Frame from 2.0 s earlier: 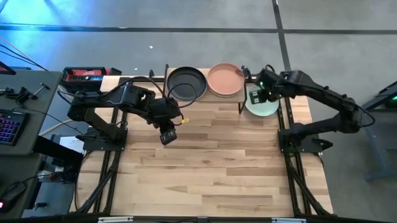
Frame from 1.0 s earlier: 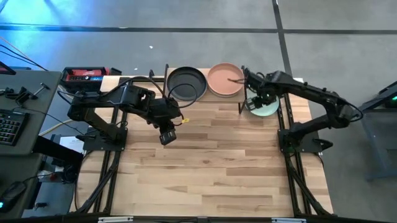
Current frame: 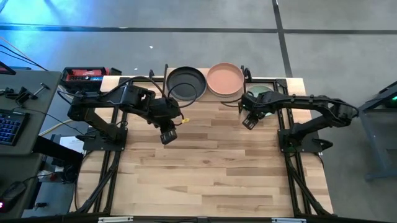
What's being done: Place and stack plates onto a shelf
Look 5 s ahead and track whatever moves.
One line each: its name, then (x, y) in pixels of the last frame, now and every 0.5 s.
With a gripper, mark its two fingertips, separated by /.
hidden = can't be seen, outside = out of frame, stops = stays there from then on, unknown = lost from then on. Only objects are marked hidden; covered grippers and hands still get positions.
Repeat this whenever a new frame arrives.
mint green plate: (261, 101) (261, 101) (261, 101) (261, 101) (261, 101) (261, 101) (261, 101) (263, 101) (265, 103) (268, 103) (269, 94)
robot's right gripper: (252, 118)/(255, 115) (253, 116)/(256, 113) (257, 119)/(261, 115) (257, 118)/(260, 113) (256, 120)/(259, 115) (254, 117)/(257, 113) (255, 117)/(257, 113) (256, 116)/(256, 115) (260, 117)/(260, 117) (258, 114)/(258, 114) (256, 105)/(256, 105)

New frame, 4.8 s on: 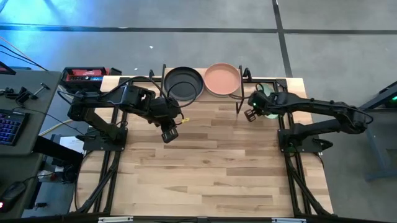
mint green plate: (269, 100) (269, 85) (270, 70) (257, 67) (240, 68) (224, 82) (214, 91) (210, 93) (208, 91) stops
robot's left gripper: (175, 123)/(176, 126) (175, 123)/(176, 126) (174, 123)/(176, 126) (174, 118)/(177, 120) (178, 101)/(181, 101) (178, 86)/(181, 85) (177, 83)/(180, 83) (182, 87)/(185, 87) (184, 87)/(187, 87) stops
robot's right gripper: (256, 109)/(256, 109) (257, 99)/(257, 99) (258, 83)/(258, 83) (254, 75)/(254, 75) (245, 87)/(245, 87) (234, 100)/(234, 100) (223, 109)/(223, 109) (221, 110)/(221, 110) (220, 109)/(220, 109) stops

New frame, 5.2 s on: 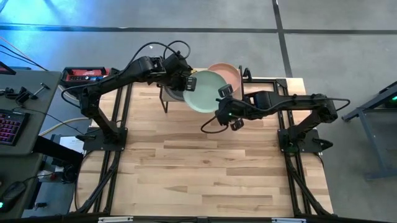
mint green plate: (205, 92) (196, 88) (187, 84) (182, 81) stops
robot's left gripper: (186, 87)/(186, 87) (179, 83)/(179, 83) (167, 76)/(167, 76) (164, 77)/(164, 77) (166, 78)/(166, 78) (164, 77)/(167, 78) (163, 77)/(167, 77) (163, 74)/(167, 73) (162, 75)/(166, 75) (170, 82)/(173, 83) (173, 86)/(177, 87)
robot's right gripper: (221, 106)/(220, 104) (229, 98)/(228, 93) (237, 92)/(237, 87) (237, 92)/(237, 87) (237, 92)/(237, 87) (237, 93)/(237, 87) (236, 94)/(237, 89) stops

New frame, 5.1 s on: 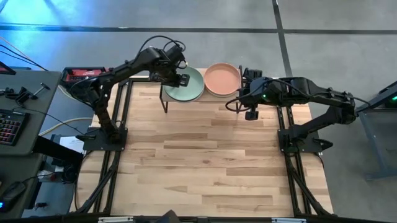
robot's left gripper: (175, 86)/(178, 87) (178, 81)/(181, 81) (182, 59)/(185, 60) (178, 55)/(181, 56) (167, 63)/(170, 65) (163, 82)/(166, 85) (165, 96)/(166, 99) (166, 105)/(167, 108) (164, 117)/(164, 121) (162, 127)/(161, 131) (160, 134)/(159, 137)
robot's right gripper: (237, 97)/(237, 92) (237, 97)/(237, 92) (236, 98)/(237, 93) (231, 102)/(231, 97) (231, 97)/(232, 93) (231, 96)/(232, 91) (232, 97)/(233, 93) (238, 104)/(238, 100) (235, 109)/(236, 106) (231, 114)/(232, 111) (231, 112)/(232, 109)

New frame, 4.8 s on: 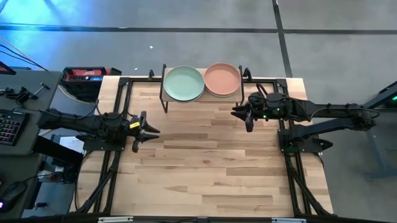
robot's right gripper: (231, 113)/(232, 110) (231, 111)/(232, 108) (231, 111)/(232, 108) (231, 114)/(231, 111) (231, 116)/(232, 113) (240, 121)/(240, 117) (247, 127)/(247, 123) (251, 129)/(250, 125) (250, 132)/(249, 128) stops

